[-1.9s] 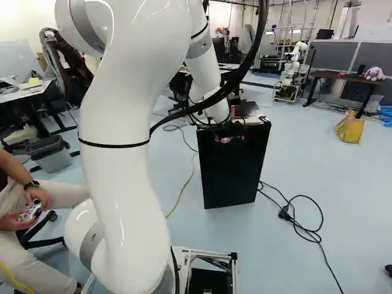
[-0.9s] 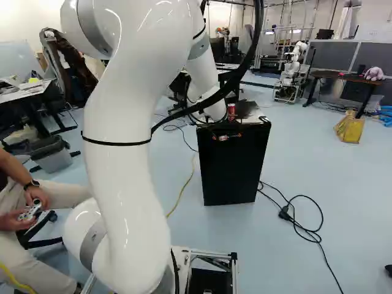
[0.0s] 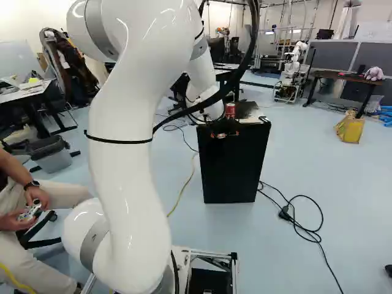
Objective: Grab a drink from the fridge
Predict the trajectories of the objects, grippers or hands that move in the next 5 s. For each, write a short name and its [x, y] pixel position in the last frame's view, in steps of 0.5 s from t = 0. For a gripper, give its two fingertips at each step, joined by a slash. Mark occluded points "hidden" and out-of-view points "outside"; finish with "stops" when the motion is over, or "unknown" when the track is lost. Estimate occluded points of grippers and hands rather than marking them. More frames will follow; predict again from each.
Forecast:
robot's right gripper: [216, 137]/[238, 134] [215, 136]/[236, 133] [214, 137]/[236, 134] [214, 141]/[237, 138] [211, 135]/[234, 134] [207, 125]/[231, 124] [205, 114]/[229, 112] [210, 107]/[234, 108] [218, 106]/[240, 110] stops

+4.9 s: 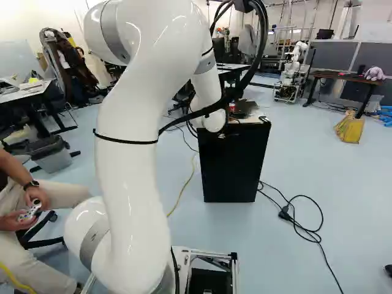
red soda can: [230, 111] [230, 111] [230, 111] [230, 111] [230, 108] [230, 104] [230, 101] [230, 99] [226, 99] [217, 103] [205, 110]
robot's right gripper: [219, 109]/[240, 113] [219, 109]/[240, 112] [222, 109]/[237, 111] [226, 109]/[233, 110] [227, 108]/[233, 109] [227, 102]/[234, 103] [227, 97]/[234, 98] [226, 97]/[233, 98] [223, 98]/[230, 99] [215, 101]/[222, 102] [203, 109]/[211, 109]

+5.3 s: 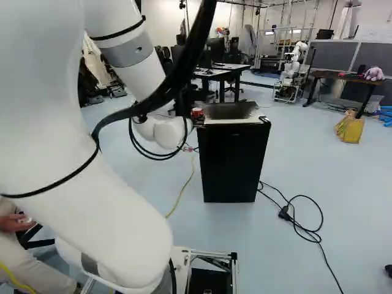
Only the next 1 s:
red soda can: [197, 116] [188, 128] [183, 136]
robot's right gripper: [196, 115]/[203, 116] [186, 126]/[194, 126] [181, 134]/[189, 134]

